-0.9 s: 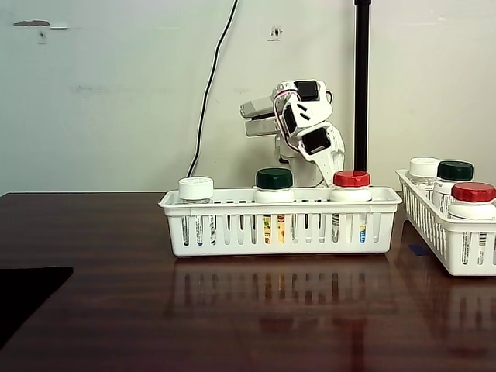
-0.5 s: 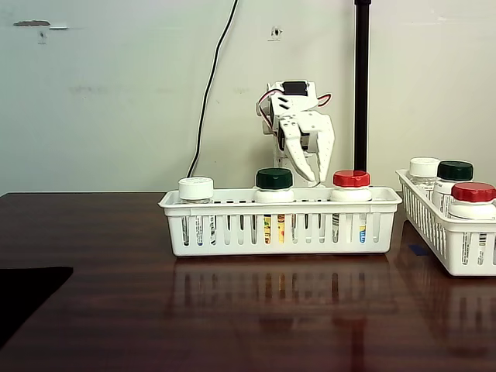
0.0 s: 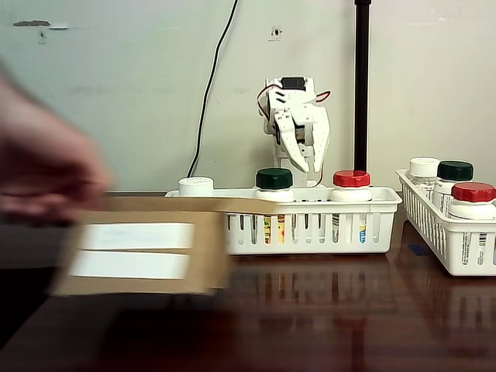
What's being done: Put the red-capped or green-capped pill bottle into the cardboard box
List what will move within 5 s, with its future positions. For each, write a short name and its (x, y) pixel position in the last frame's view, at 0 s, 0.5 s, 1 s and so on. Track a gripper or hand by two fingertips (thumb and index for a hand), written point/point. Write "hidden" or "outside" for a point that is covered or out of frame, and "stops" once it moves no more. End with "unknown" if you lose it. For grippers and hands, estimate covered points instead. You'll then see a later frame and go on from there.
red-capped white pill bottle: (350, 210) (350, 210) (350, 210) (350, 210) (350, 210) (350, 210) (350, 210) (345, 191) (329, 154) (317, 129) (315, 120)
green-capped white pill bottle: (452, 199) (452, 199) (452, 199) (452, 199) (452, 199) (452, 199) (452, 199) (452, 199) (424, 121) (318, 136) (241, 236)
open cardboard box: (157, 250) (233, 261) (274, 266) (274, 266) (274, 266) (274, 266) (274, 266) (274, 266) (274, 266) (272, 266) (269, 266)
white robot gripper: (306, 171)/(317, 171) (301, 139)/(323, 136) (308, 130)/(342, 126) (336, 153)/(377, 149) (334, 169)/(377, 164) (331, 184)/(373, 178) (329, 193)/(372, 186) (324, 174)/(366, 169) (306, 138)/(348, 133) (293, 112)/(337, 109) (292, 100)/(338, 98)
human hand: (102, 204)/(84, 215) (157, 198)/(132, 211) (187, 195)/(157, 209) outside outside outside outside outside (410, 80)/(436, 69) (297, 108)/(323, 96) (115, 163)/(119, 171)

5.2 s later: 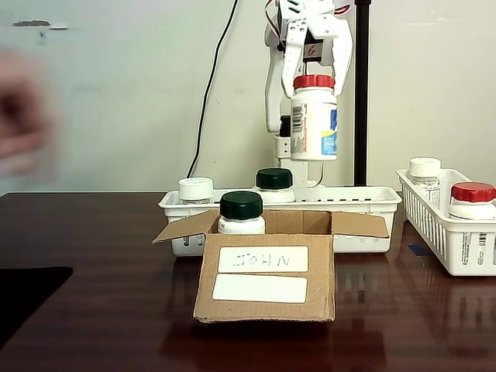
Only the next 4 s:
red-capped white pill bottle: (314, 118) (309, 178) (305, 215) (302, 237) (299, 239) hidden hidden hidden hidden
open cardboard box: (268, 266) (269, 266) (270, 266) (270, 266) (270, 266) (198, 261) (78, 252) (5, 250) (2, 257)
white robot gripper: (290, 98)/(337, 95) (282, 156)/(331, 152) (276, 193)/(327, 187) (272, 214)/(323, 207) (295, 157)/(321, 151) (311, 140)/(318, 135) (309, 166)/(317, 166) (316, 187)/(325, 187) (336, 198)/(346, 195)
human hand: (45, 138)/(35, 161) outside outside outside (133, 184)/(141, 247) outside outside outside outside

